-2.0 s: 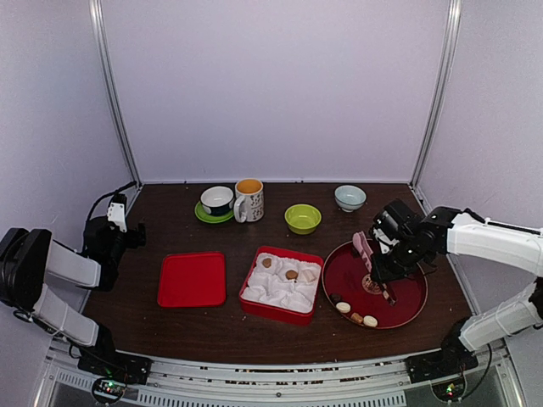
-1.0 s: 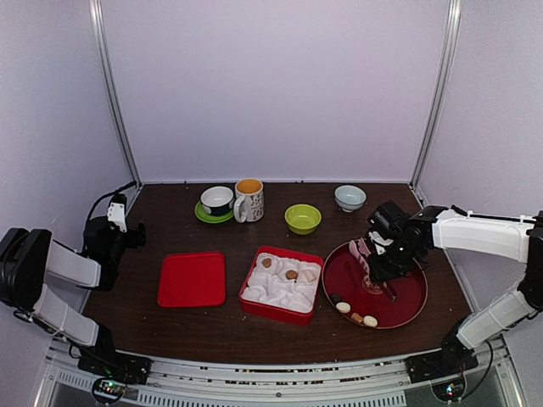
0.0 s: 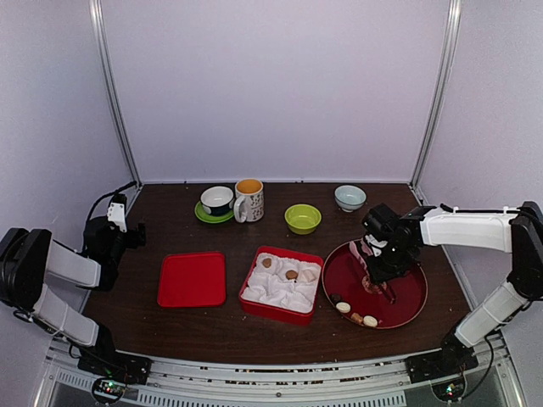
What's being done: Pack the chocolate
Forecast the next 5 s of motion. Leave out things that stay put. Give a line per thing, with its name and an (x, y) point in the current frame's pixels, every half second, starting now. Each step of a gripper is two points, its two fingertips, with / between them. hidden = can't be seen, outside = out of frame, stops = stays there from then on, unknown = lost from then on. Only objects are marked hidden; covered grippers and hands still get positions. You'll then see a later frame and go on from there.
dark chocolate piece: (358, 249) (358, 249) (357, 248) hidden hidden hidden (346, 256) (346, 256) (346, 256) hidden hidden

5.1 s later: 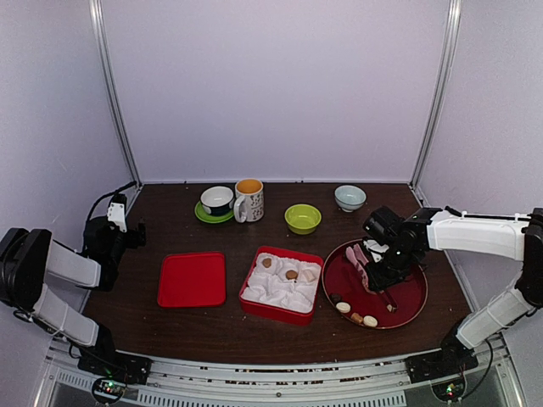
robot's right gripper: (370, 287)/(380, 284) (370, 288)/(380, 284) (364, 288)/(376, 283) (359, 285)/(389, 276) (361, 300)/(389, 295) (359, 298)/(378, 295) (365, 299)/(374, 298) (367, 286)/(375, 284) (371, 293)/(381, 290) (371, 290)/(382, 287) (367, 283)/(377, 281)

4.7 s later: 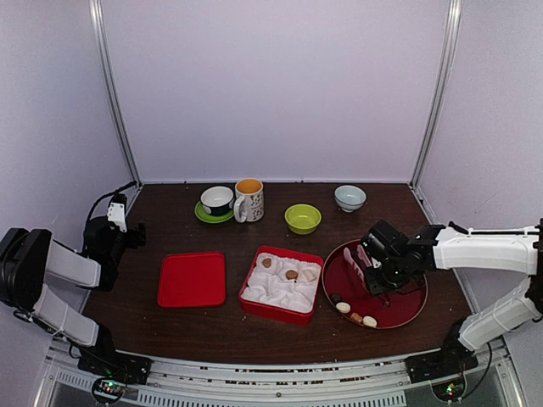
pink-tipped tongs: (366, 273) (365, 270) (368, 255) (365, 272) (361, 274) (359, 274) (358, 272) (359, 268) (356, 259) (347, 267) (326, 288)
dark chocolate piece: hidden hidden (342, 253) (342, 253) (345, 254) (345, 254) hidden hidden (333, 241) hidden (288, 277)
robot's right gripper: (368, 286)/(379, 283) (368, 282)/(375, 280) (372, 269)/(378, 267) (369, 284)/(379, 281) (365, 288)/(375, 285) (363, 290)/(373, 287) (362, 288)/(370, 285) (364, 282)/(370, 279) (365, 274)/(371, 272) (356, 282)/(361, 279) (339, 303)/(342, 299)

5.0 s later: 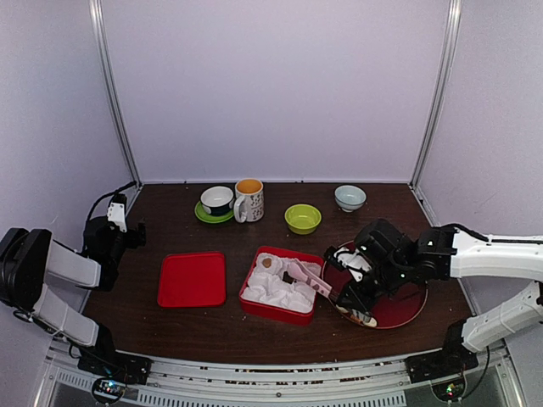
pink-tipped tongs: (324, 289) (299, 287) (294, 286) (297, 284) (318, 276) (337, 271) (355, 273) (366, 278) (364, 285) (363, 290) (363, 293)
dark chocolate piece: (288, 277) (263, 278) (260, 277) hidden hidden (264, 285) stops
robot's right gripper: (338, 303)/(341, 300) (310, 302)/(314, 299) (307, 299)/(310, 296) (304, 299)/(311, 292) (311, 287)/(318, 281) (347, 275)/(353, 272) (368, 279)/(374, 277) (369, 288)/(375, 287) (367, 299)/(373, 298) (365, 304)/(372, 303) (367, 311)/(374, 310)

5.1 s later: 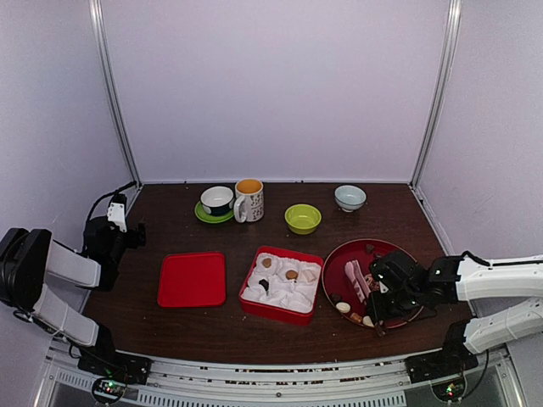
pink-tipped tongs: (363, 293) (365, 294) (365, 294) (365, 294) (365, 294) (365, 294) (365, 294) (365, 294) (365, 294) (366, 293) (372, 286)
robot's right gripper: (366, 311)/(374, 310) (362, 311)/(384, 307) (356, 293)/(389, 287) (363, 289)/(393, 290) (367, 292)/(399, 291) (368, 287)/(399, 287) (362, 296)/(393, 294) (359, 309)/(383, 304) (359, 312)/(376, 306) (362, 311)/(372, 307) (370, 299)/(376, 298)

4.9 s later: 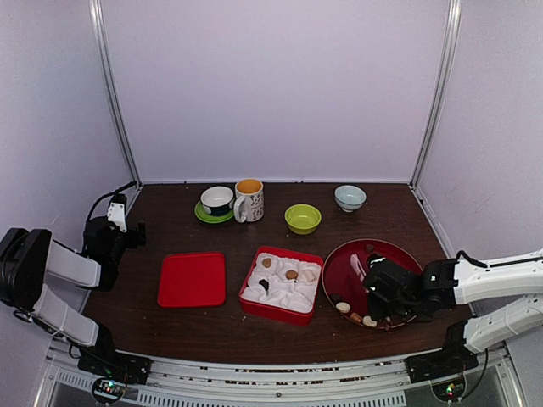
pink-tipped tongs: (370, 289) (385, 267) (384, 275) (377, 279) (370, 284) (369, 295) (371, 299) (372, 300) (367, 303) (364, 311) (364, 311)
robot's right gripper: (370, 302)/(375, 300) (383, 278)/(391, 277) (383, 283)/(393, 282) (378, 288)/(388, 287) (371, 294)/(380, 292) (374, 305)/(379, 302) (376, 310)/(383, 306) (377, 308)/(386, 302) (372, 308)/(383, 300) (367, 310)/(383, 298) (370, 328)/(388, 316)

